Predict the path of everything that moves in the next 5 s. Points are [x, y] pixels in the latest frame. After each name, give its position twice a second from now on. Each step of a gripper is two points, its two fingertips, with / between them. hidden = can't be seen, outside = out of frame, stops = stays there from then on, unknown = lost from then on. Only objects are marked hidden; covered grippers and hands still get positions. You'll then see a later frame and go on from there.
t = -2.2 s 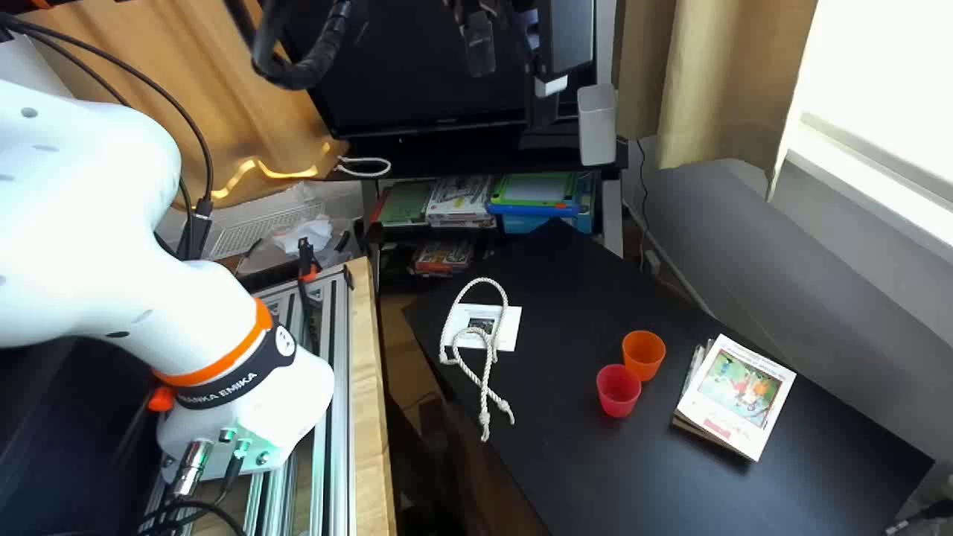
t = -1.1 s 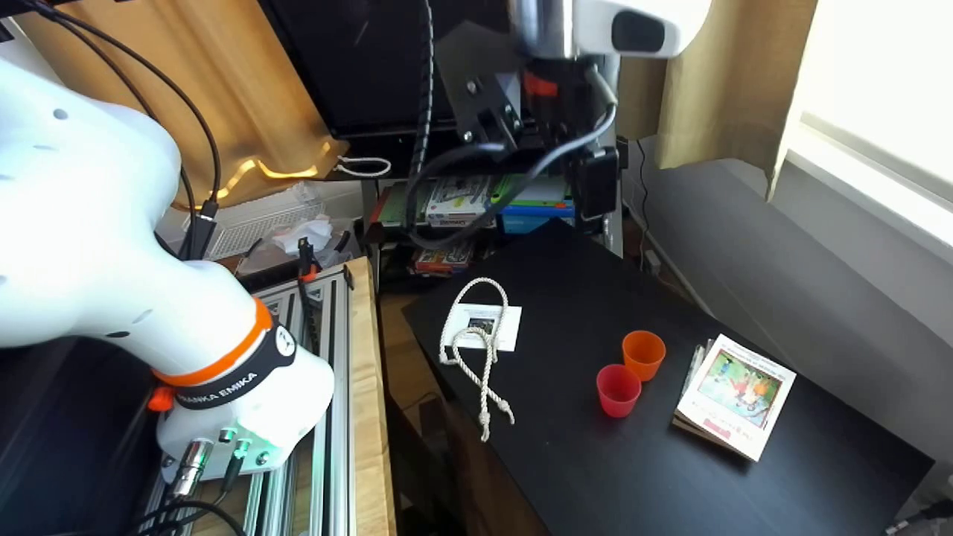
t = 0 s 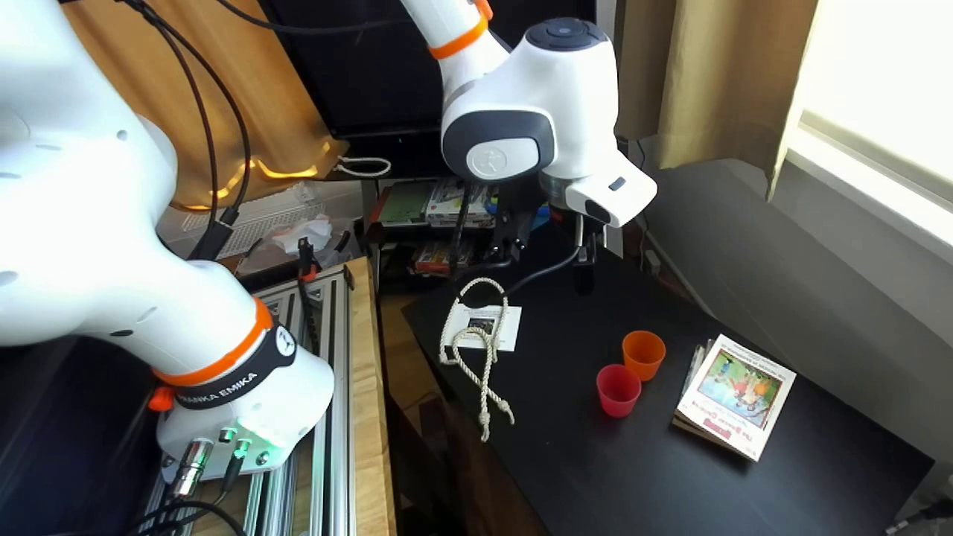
red plastic cup: [618, 390] [618, 390] [618, 390] [618, 390] [615, 387] [610, 381] [608, 371] stops
gripper: [586, 290]/[582, 246] [577, 334]/[572, 293] [597, 356]/[587, 317] [607, 371]/[594, 333] [610, 370]/[596, 334] [602, 352]/[588, 318] [594, 346]/[582, 312] [594, 345]/[585, 311] [595, 341]/[590, 306] [591, 372]/[596, 335] [592, 386]/[606, 348]

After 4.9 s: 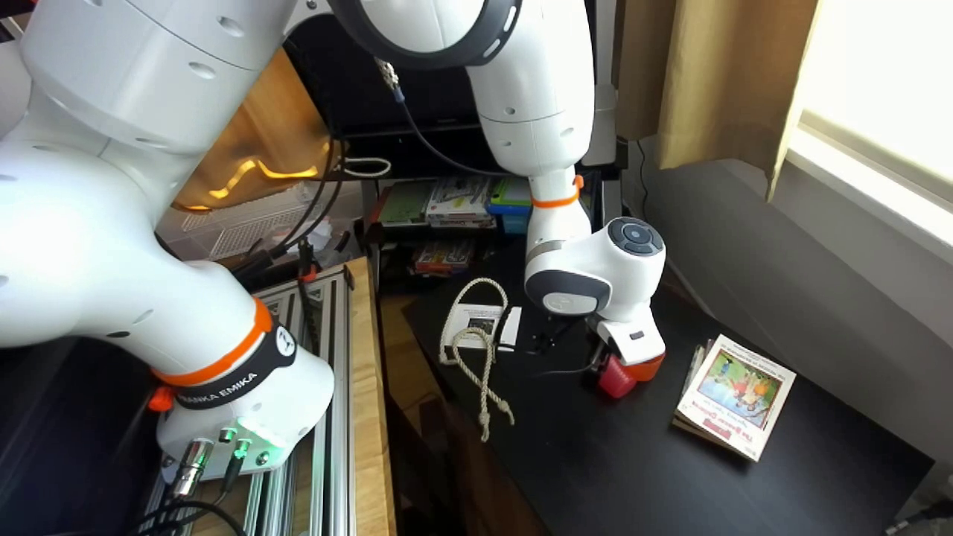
red plastic cup: [612, 372] [612, 372] [614, 372] [615, 371] [615, 370] [615, 369] [610, 357] [613, 334] [622, 317] stops
gripper: [591, 385]/[604, 348] [592, 390]/[609, 354] [601, 386]/[619, 350] [600, 390]/[620, 355] [607, 392]/[627, 356] [610, 392]/[629, 359] [612, 382]/[626, 357] [606, 341]/[618, 316] [626, 328]/[633, 302] stops

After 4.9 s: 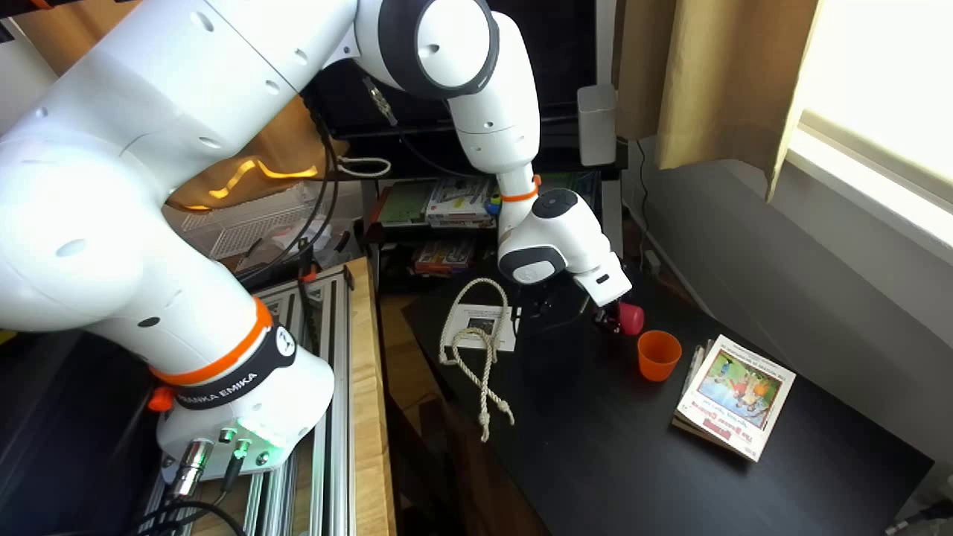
gripper: [622, 329]/[630, 303] [626, 338]/[636, 312] [627, 341]/[638, 316] [621, 340]/[631, 315] [621, 333]/[632, 309] [618, 330]/[629, 306] [605, 330]/[617, 309] [602, 340]/[618, 311] [615, 337]/[627, 307] [620, 343]/[634, 315] [618, 345]/[636, 316]

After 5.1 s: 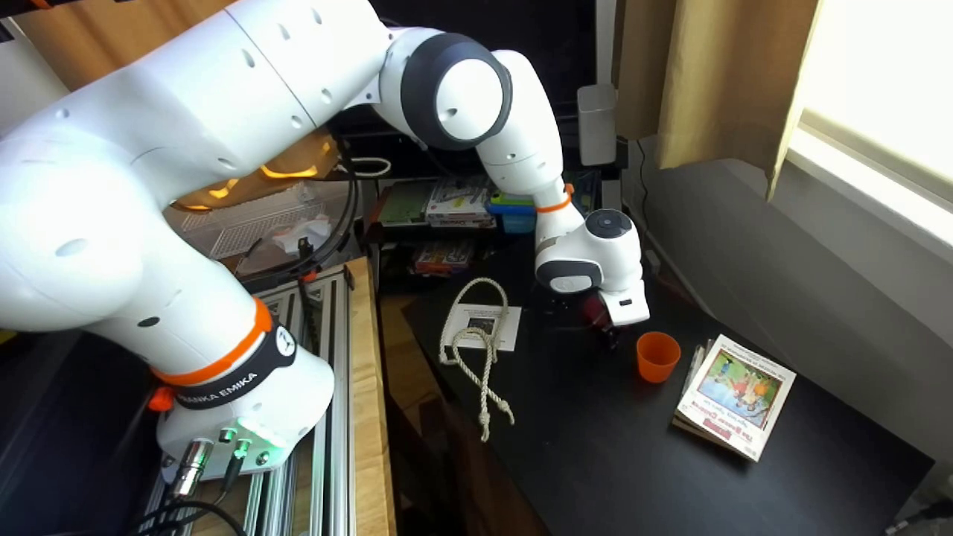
red plastic cup: [603, 313] [606, 313] [608, 313] [609, 310] [610, 308] [615, 306] stops
gripper: [616, 346]/[636, 317] [610, 343]/[634, 317] [610, 337]/[639, 314] [610, 330]/[633, 314] [612, 329]/[632, 314] [618, 325]/[634, 306] [629, 320]/[642, 300] [640, 331]/[651, 310] [636, 315]/[646, 293] stops

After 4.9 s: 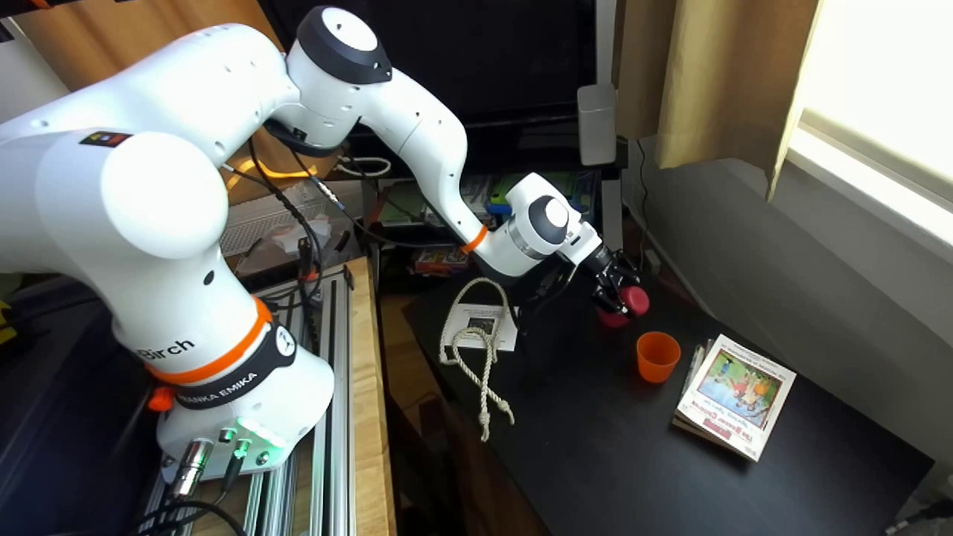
red plastic cup: [622, 307] [618, 310] [616, 320] [615, 332] [607, 334] [599, 332] stops
gripper: [633, 315]/[641, 294] [627, 317]/[639, 297] [621, 329]/[636, 310] [621, 342]/[639, 324] [613, 347]/[637, 325] [614, 341]/[639, 317] [636, 327]/[663, 300] [643, 321]/[668, 292] [660, 336]/[683, 304] [663, 353]/[685, 321] [656, 361]/[679, 328]

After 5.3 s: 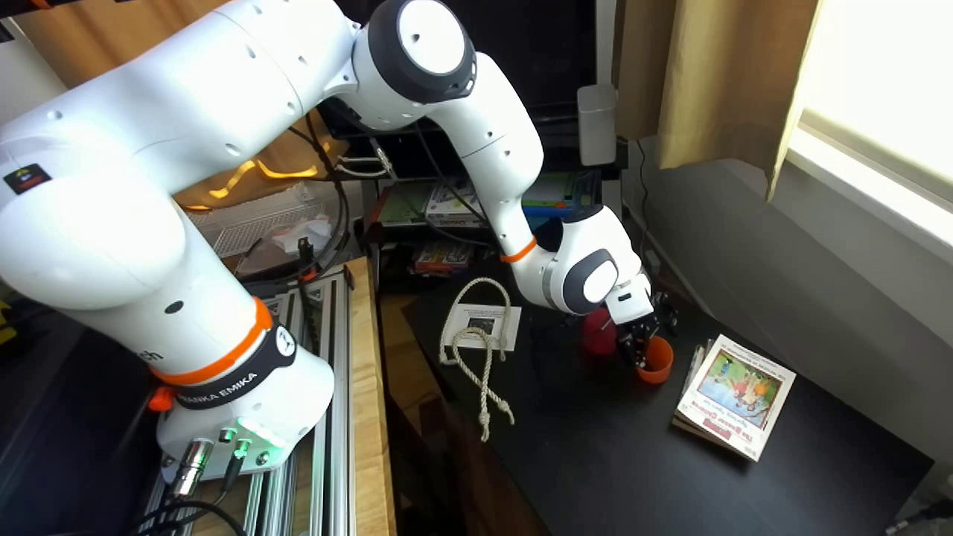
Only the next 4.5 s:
orange plastic cup: [652, 359] [643, 372] [632, 380] [627, 377] [622, 375] [615, 374] [620, 378] [622, 377] [614, 373] [607, 362]
gripper: [650, 367]/[673, 335] [638, 378]/[664, 350] [626, 383]/[656, 360] [620, 380]/[652, 359] [621, 374]/[652, 352] [610, 376]/[637, 354] [614, 377]/[641, 354] [619, 374]/[645, 350] [630, 372]/[647, 345] [647, 364]/[650, 331]

